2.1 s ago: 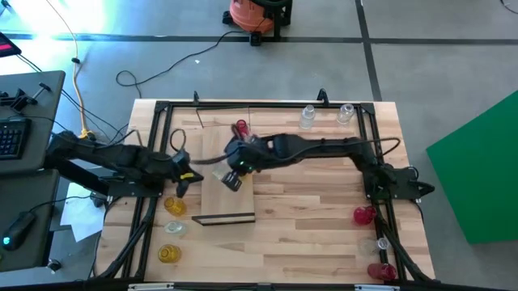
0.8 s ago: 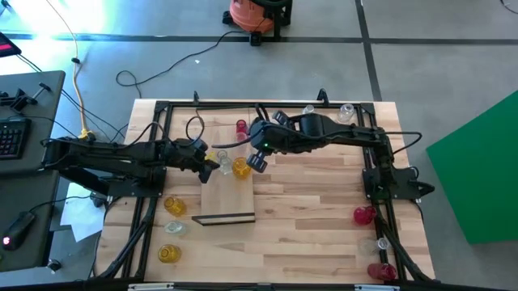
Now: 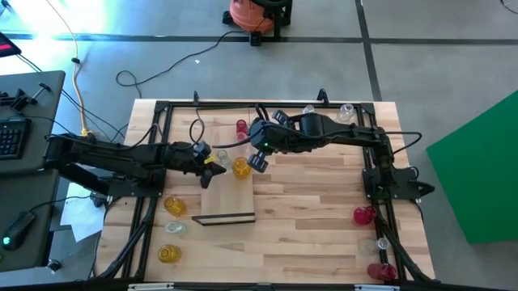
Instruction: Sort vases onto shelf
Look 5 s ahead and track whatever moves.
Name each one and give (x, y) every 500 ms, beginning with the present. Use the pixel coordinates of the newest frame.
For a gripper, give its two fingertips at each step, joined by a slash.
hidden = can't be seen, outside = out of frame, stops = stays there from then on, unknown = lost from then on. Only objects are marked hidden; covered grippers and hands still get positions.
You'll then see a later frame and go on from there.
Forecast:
clear flared-neck vase: (224, 162) (225, 161) (224, 156) (224, 153) stops
robot's left gripper: (226, 171)/(226, 171) (229, 165)/(229, 165) (228, 157)/(228, 157) (227, 155)/(227, 155) (227, 153)/(227, 153) (229, 156)/(229, 156) (214, 156)/(214, 156) (189, 142)/(189, 142) (193, 139)/(193, 139) (210, 111)/(210, 111) (202, 102)/(202, 102)
robot's right gripper: (255, 140)/(255, 140) (255, 141)/(255, 141) (254, 142)/(254, 142) (254, 143)/(254, 143) (252, 144)/(252, 144) (252, 144)/(252, 144) (261, 146)/(261, 146) (287, 124)/(287, 124) (257, 109)/(257, 109) (266, 97)/(266, 97) (298, 96)/(298, 96)

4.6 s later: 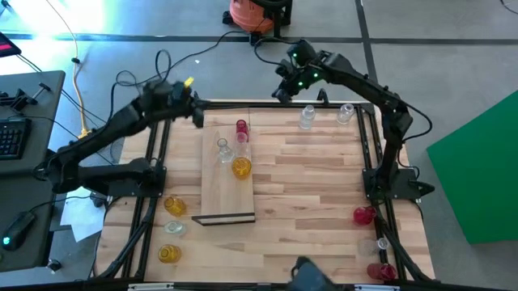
clear glass bottle vase: (307, 117) (307, 117) (307, 117) (307, 117) (307, 117) (307, 117) (308, 117) (308, 116) (310, 120) (306, 130) (298, 142)
robot's right gripper: (272, 96)/(272, 96) (299, 95)/(299, 95) (303, 102)/(303, 102) (307, 109)/(307, 109) (307, 110)/(310, 105) (304, 113)/(307, 108) (307, 115)/(311, 110) (307, 113)/(310, 109) (312, 112)/(312, 112) (302, 130)/(302, 130) (302, 130)/(302, 130)

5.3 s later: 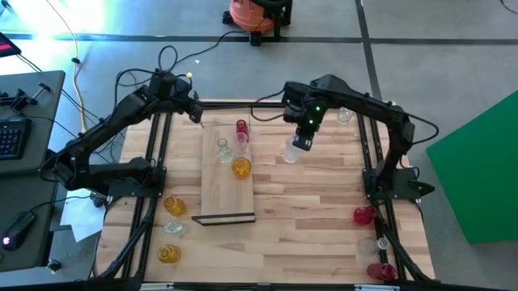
clear glass bottle vase: (293, 149) (267, 155) (239, 159) (221, 164) (220, 171) (219, 177) (220, 174) (224, 176) stops
robot's left gripper: (201, 103)/(201, 103) (191, 101)/(191, 101) (186, 111)/(186, 111) (183, 117)/(183, 117) (184, 138)/(184, 138) (178, 155)/(178, 155) (184, 163)/(184, 163) (198, 142)/(198, 142) (183, 153)/(183, 153) (169, 156)/(169, 156) (193, 183)/(193, 183)
robot's right gripper: (300, 141)/(300, 141) (288, 158)/(288, 158) (249, 160)/(249, 160) (230, 160)/(230, 160) (228, 167)/(228, 167) (228, 166)/(228, 166) (229, 164)/(229, 164) (233, 166)/(233, 166) stops

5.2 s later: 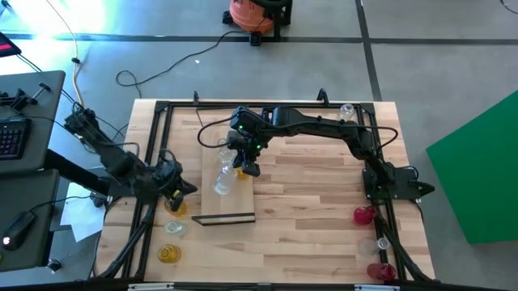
clear glass bottle vase: (227, 177) (228, 181) (229, 184) (226, 192) (224, 193) (224, 195) (224, 196) (225, 196) (227, 194) (228, 189) (228, 183)
robot's left gripper: (197, 190)/(197, 190) (211, 190)/(211, 190) (221, 193)/(221, 193) (221, 198)/(221, 198) (220, 199)/(220, 199) (219, 205)/(219, 205) (221, 210)/(221, 210) (220, 206)/(220, 206) (225, 202)/(225, 202) (215, 190)/(215, 190) (219, 181)/(219, 181)
robot's right gripper: (234, 166)/(234, 166) (236, 174)/(236, 174) (235, 173)/(235, 173) (231, 183)/(231, 183) (232, 183)/(232, 183) (232, 188)/(232, 188) (229, 190)/(229, 190) (232, 190)/(232, 190) (232, 186)/(232, 186) (232, 182)/(232, 182) (230, 174)/(230, 174)

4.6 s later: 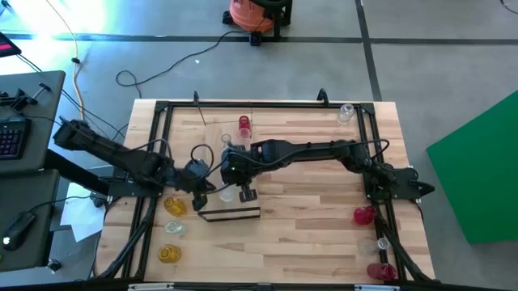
clear glass bottle vase: (228, 188) (228, 183) (231, 185) (230, 183) (229, 182) (229, 180) (229, 178) (230, 175) hidden hidden hidden
robot's left gripper: (215, 188)/(215, 188) (220, 182)/(220, 182) (222, 186)/(222, 186) (221, 187)/(221, 187) (219, 184)/(219, 184) (221, 185)/(221, 185) (221, 182)/(221, 182) (219, 187)/(219, 187) (211, 177)/(211, 177) (206, 162)/(206, 162) (206, 161)/(206, 161)

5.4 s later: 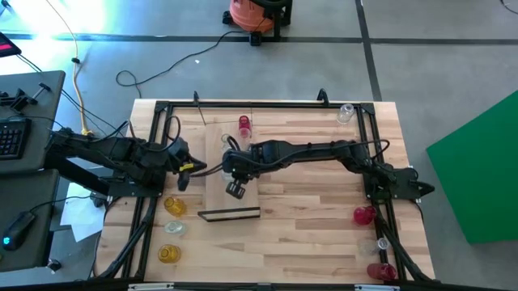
clear glass bottle vase: (229, 174) (226, 173) (222, 171) (217, 164) (215, 162) stops
robot's left gripper: (207, 166)/(207, 166) (208, 167)/(208, 167) (209, 166)/(209, 166) (209, 166)/(209, 166) (209, 165)/(209, 165) (209, 165)/(209, 165) (209, 164)/(209, 164) (209, 164)/(209, 164) (210, 163)/(210, 163) (202, 154)/(202, 154) (200, 151)/(200, 151)
robot's right gripper: (235, 174)/(235, 174) (228, 177)/(228, 177) (222, 176)/(222, 176) (217, 166)/(217, 166) (215, 161)/(215, 161) (212, 152)/(212, 152) (209, 164)/(209, 164) (219, 169)/(219, 169) (215, 171)/(215, 171) (211, 174)/(211, 174) (211, 163)/(211, 163)

